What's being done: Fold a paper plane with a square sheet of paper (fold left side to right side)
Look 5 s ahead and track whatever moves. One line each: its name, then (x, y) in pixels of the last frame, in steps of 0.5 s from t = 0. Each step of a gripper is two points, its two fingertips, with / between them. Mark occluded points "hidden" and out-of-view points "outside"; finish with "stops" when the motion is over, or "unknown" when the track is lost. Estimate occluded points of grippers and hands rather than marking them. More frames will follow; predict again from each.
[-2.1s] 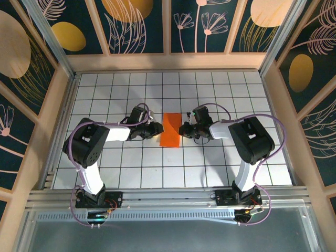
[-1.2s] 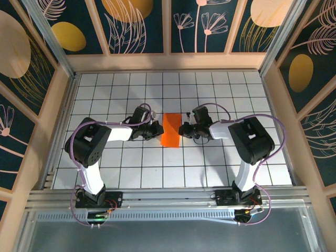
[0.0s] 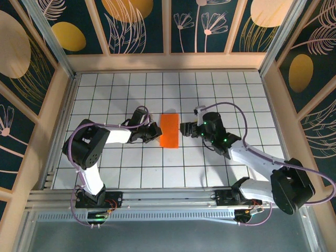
robot's left gripper: (163, 132)/(163, 132) (161, 132)/(162, 132) (163, 133)/(163, 133) (164, 134)/(164, 134) (164, 133)/(164, 133) (162, 133)/(164, 131) (155, 126)/(158, 124) (166, 122)/(167, 121) (171, 126)/(171, 126) stops
robot's right gripper: (182, 124)/(194, 120) (173, 148)/(185, 138) (167, 154)/(176, 141) (161, 151)/(169, 139) (163, 146)/(167, 140) (167, 144)/(167, 144) (168, 141)/(168, 141) (168, 144)/(168, 144) (168, 146)/(168, 146) (171, 144)/(171, 144) (174, 140)/(174, 140)

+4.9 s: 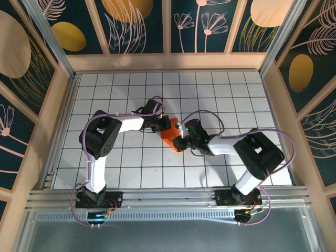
robot's left gripper: (171, 125)/(171, 125) (171, 125)/(171, 125) (172, 125)/(172, 125) (172, 125)/(172, 125) (171, 125)/(172, 125) (170, 118)/(171, 117) (167, 128)/(167, 128) (170, 131)/(171, 131) (170, 133)/(170, 133) (169, 135)/(169, 135) (167, 136)/(167, 136)

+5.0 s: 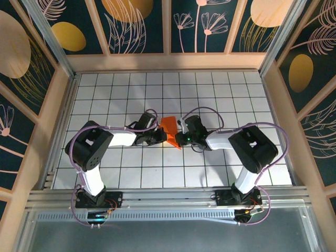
robot's right gripper: (176, 137)/(176, 137) (175, 137)/(177, 136) (177, 131)/(184, 129) (177, 140)/(177, 140) (175, 143)/(175, 143) (176, 146)/(176, 146) (176, 146)/(176, 146) (177, 147)/(177, 147) (180, 150)/(180, 150) (177, 144)/(178, 144) (177, 145)/(177, 145)

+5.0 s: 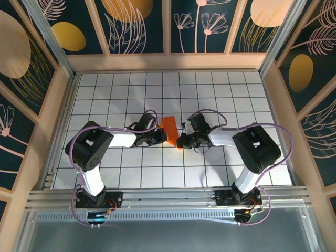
robot's left gripper: (167, 136)/(167, 136) (166, 131)/(167, 131) (170, 135)/(170, 135) (172, 138)/(172, 138) (173, 138)/(174, 138) (173, 138)/(173, 138) (173, 138)/(173, 138) (170, 136)/(170, 136) (159, 132)/(160, 132) (151, 130)/(151, 129) (164, 130)/(164, 130)

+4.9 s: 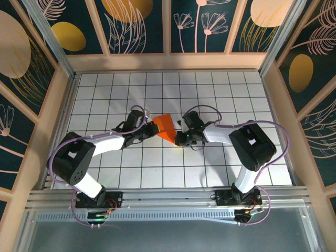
robot's left gripper: (159, 127)/(159, 127) (169, 134)/(169, 134) (169, 134)/(169, 134) (169, 134)/(169, 134) (169, 134)/(169, 134) (169, 134)/(169, 134) (168, 134)/(169, 134) (168, 134)/(168, 134) (168, 133)/(169, 133) (163, 122)/(166, 121) (147, 127)/(154, 124)
robot's right gripper: (177, 143)/(177, 142) (176, 142)/(177, 142) (176, 142)/(176, 142) (174, 142)/(174, 142) (172, 142)/(172, 142) (171, 140)/(171, 140) (172, 141)/(172, 141) (176, 145)/(177, 145) (184, 147)/(184, 147) (182, 135)/(189, 134) (175, 132)/(181, 130)

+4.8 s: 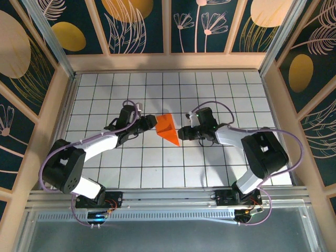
robot's left gripper: (150, 121)/(156, 118) (146, 130)/(152, 126) (145, 129)/(152, 125) (140, 125)/(148, 118) (152, 122)/(157, 116) (158, 120)/(159, 118) stops
robot's right gripper: (178, 134)/(184, 132) (172, 132)/(177, 130) (172, 131)/(174, 130) (172, 126)/(173, 126) (172, 127)/(173, 127) (172, 127)/(173, 127) (177, 126)/(182, 124) (183, 120)/(194, 117) (171, 138)/(181, 132) (164, 146)/(173, 138) (164, 142)/(171, 136)

